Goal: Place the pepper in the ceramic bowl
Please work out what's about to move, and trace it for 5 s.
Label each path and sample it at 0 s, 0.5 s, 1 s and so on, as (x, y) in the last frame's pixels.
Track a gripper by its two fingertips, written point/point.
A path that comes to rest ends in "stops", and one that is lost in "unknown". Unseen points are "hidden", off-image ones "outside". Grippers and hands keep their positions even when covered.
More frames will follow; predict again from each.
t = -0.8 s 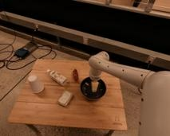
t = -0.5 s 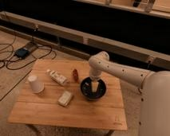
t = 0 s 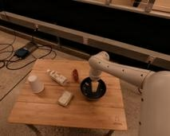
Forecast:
robot's right gripper: (91, 78)/(94, 93) (91, 78)/(94, 93) (91, 78)/(94, 93) (91, 78)/(94, 93) (86, 76)/(90, 90) (79, 74)/(83, 86) (74, 71)/(78, 83) (75, 72)/(78, 83) (75, 71)/(77, 82) (75, 73)/(76, 79) (77, 75)/(77, 75)

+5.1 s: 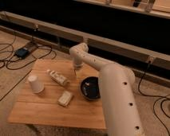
red pepper: (77, 73) (80, 70) (83, 68) (86, 67) (89, 68) (92, 70) (94, 73) (95, 75) (94, 75) (92, 76) (88, 77)
robot's right gripper: (77, 74)/(77, 75) (80, 72)/(80, 73) (83, 70)/(83, 71) (86, 70)/(87, 71) (89, 71)/(90, 72) (92, 74)/(93, 75) (94, 76)/(95, 77) (95, 78)/(95, 79) stops

